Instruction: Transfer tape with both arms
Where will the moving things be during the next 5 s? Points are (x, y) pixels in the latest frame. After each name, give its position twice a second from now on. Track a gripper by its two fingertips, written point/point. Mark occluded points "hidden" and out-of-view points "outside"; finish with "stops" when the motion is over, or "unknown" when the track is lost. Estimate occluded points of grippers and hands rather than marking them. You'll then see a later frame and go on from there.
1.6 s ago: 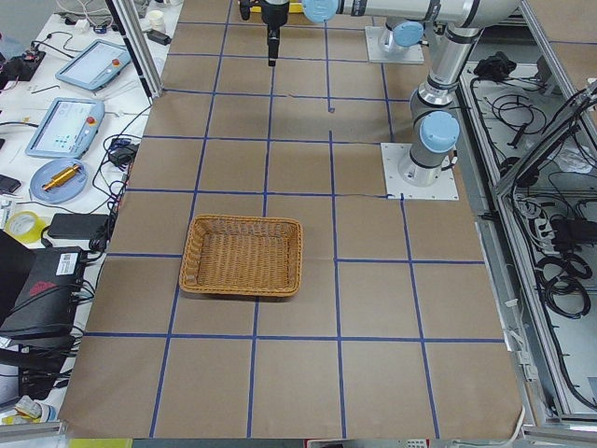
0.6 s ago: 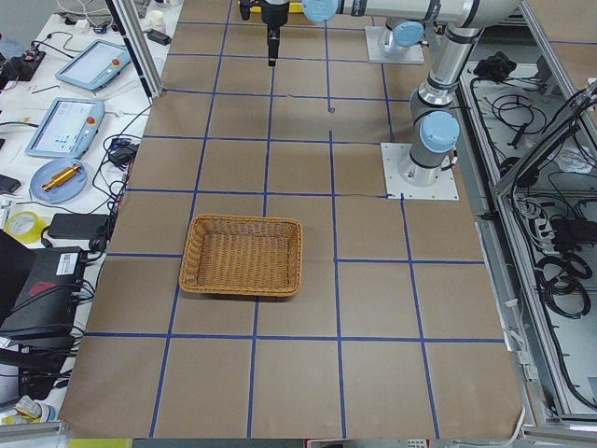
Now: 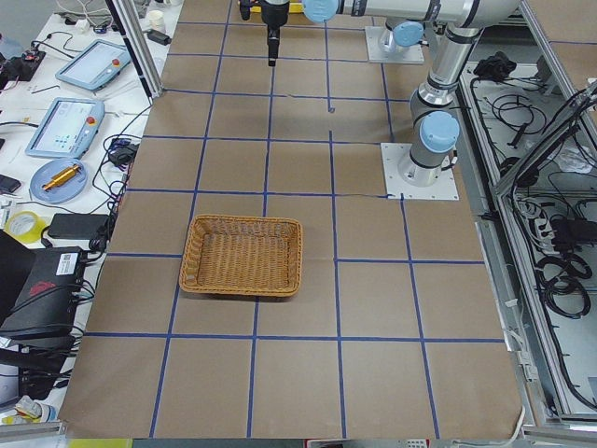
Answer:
robot's right gripper: outside outside outside outside outside outside (278, 2)/outside (280, 4)/outside outside outside (269, 29)/(272, 27)

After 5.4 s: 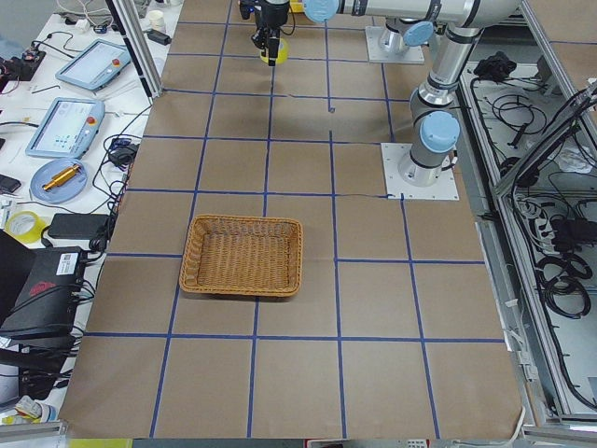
yellow tape roll: (274, 52) (280, 67) (286, 82) (290, 93) (290, 93) (290, 93) (290, 93) (290, 93) (290, 93) (288, 92) (286, 90)
robot's left gripper: (271, 67)/(271, 48) (271, 67)/(271, 48) (271, 67)/(271, 48) (271, 67)/(271, 48) (268, 67)/(268, 48) (269, 68)/(271, 50) (277, 88)/(280, 70) (287, 99)/(290, 82) (286, 103)/(289, 86) (290, 103)/(291, 92) (288, 100)/(288, 96)
robot's right gripper: (264, 60)/(268, 58) (275, 87)/(278, 85) (283, 95)/(287, 92) (268, 71)/(281, 63) (262, 27)/(269, 17) (284, 9)/outside (287, 8)/outside outside outside stops

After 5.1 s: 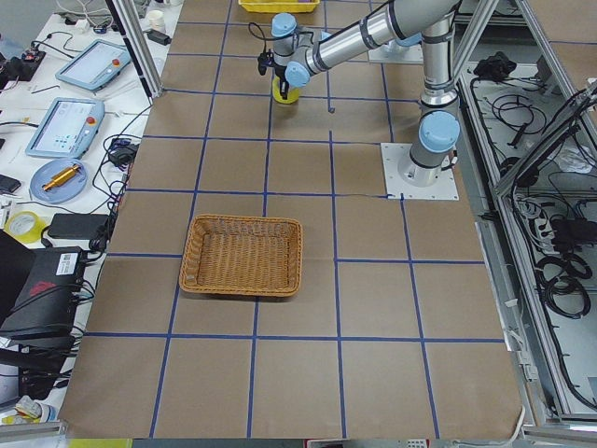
yellow tape roll: (285, 90) (271, 90) (257, 118) (243, 149) (237, 177) (235, 208) (234, 239) (233, 257) stops
robot's left gripper: (286, 100)/(286, 96) (265, 101)/(265, 97) (240, 116)/(241, 112) (233, 161)/(235, 156) (228, 208)/(231, 203) (227, 247)/(229, 241) (226, 261)/(229, 255) (221, 267)/(229, 253) (217, 227)/(229, 207) (234, 139)/(242, 119) (261, 88)/(263, 70)

